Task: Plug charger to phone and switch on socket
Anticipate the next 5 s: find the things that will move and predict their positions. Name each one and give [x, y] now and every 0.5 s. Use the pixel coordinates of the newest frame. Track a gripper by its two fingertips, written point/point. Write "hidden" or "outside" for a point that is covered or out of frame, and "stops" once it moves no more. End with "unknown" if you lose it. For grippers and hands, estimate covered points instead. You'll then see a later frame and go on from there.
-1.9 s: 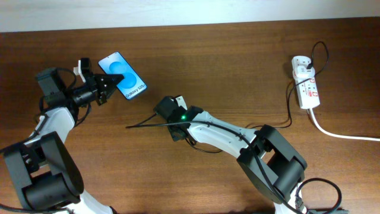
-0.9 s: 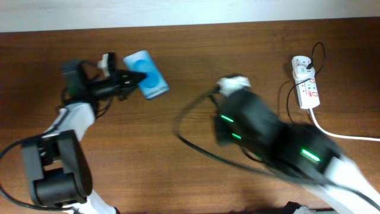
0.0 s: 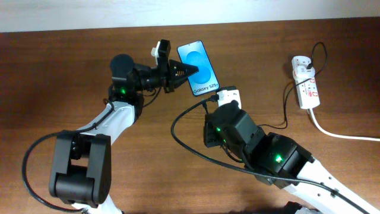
blue-screen smartphone: [198, 68] [192, 69] [192, 70] [192, 71] [192, 71] [191, 70] [187, 65] [190, 66] [198, 67] [197, 69] [202, 71]
robot's left gripper: [197, 70]/[197, 70] [191, 71]/[191, 71] [190, 72]/[190, 71] [190, 72]/[190, 72] [190, 72]/[190, 72] [190, 72]/[190, 71] [186, 67]/[186, 67] [190, 69]/[190, 69] [198, 71]/[198, 71] [197, 73]/[197, 73] [194, 70]/[194, 70]
robot's right gripper: [208, 116]/[208, 116] [206, 115]/[207, 115] [206, 115]/[207, 115] [207, 114]/[207, 114] [206, 114]/[206, 114] [206, 110]/[207, 110] [200, 104]/[200, 104] [194, 105]/[202, 102] [204, 118]/[225, 111] [206, 113]/[207, 112] [204, 108]/[205, 108]

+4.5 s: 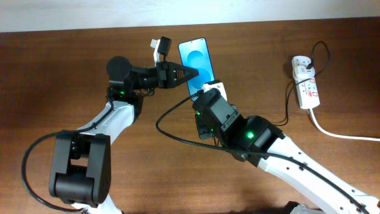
blue-screen smartphone: [197, 69] [202, 71] [207, 74] [210, 78] [208, 89] [206, 101] [204, 108] stops
black charger cable: [270, 112] [271, 113] [272, 114] [273, 115] [271, 117] [270, 120] [269, 122] stops
robot's left gripper: [197, 73]/[197, 73] [194, 70]/[194, 70] [239, 72]/[239, 71] [202, 81]/[202, 80] [205, 106]/[206, 106] [204, 108]/[206, 108] [198, 110]/[207, 107] [187, 108]/[207, 102] [139, 74]/[169, 71] [71, 28]/[110, 26] outside/[48, 126]
robot's right gripper: [206, 113]/[207, 112] [204, 108]/[205, 108] [257, 133]/[296, 120] [299, 130]/[340, 128] [260, 112]/[302, 111] [263, 111]/[305, 111] [264, 110]/[306, 110] [264, 111]/[307, 111] [287, 71]/[331, 84] [280, 83]/[280, 83] [315, 91]/[315, 91]

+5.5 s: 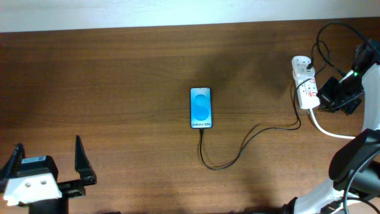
robot's left gripper: [23, 146]/[77, 138] [40, 175]/[90, 169] [58, 157]/[102, 152] [68, 159]/[109, 156] [68, 159]/[109, 156] [68, 159]/[108, 156] [63, 144]/[105, 139] [92, 136]/[125, 133] [94, 138]/[126, 134] [77, 143]/[109, 134] [77, 143]/[109, 134]
robot's right gripper: [320, 108]/[320, 108] [320, 106]/[320, 106] [321, 88]/[321, 88] [314, 74]/[314, 74] [313, 76]/[313, 76] [309, 80]/[309, 80] outside outside outside outside outside

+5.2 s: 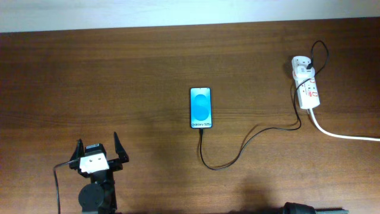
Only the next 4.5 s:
robot's left gripper: [82, 142]/[114, 134] [82, 142]/[114, 134] [88, 138]/[121, 136] stops
robot's right gripper: outside outside outside [335, 165]/[361, 174] [281, 126]/[313, 125] [265, 129]/[295, 125] stops

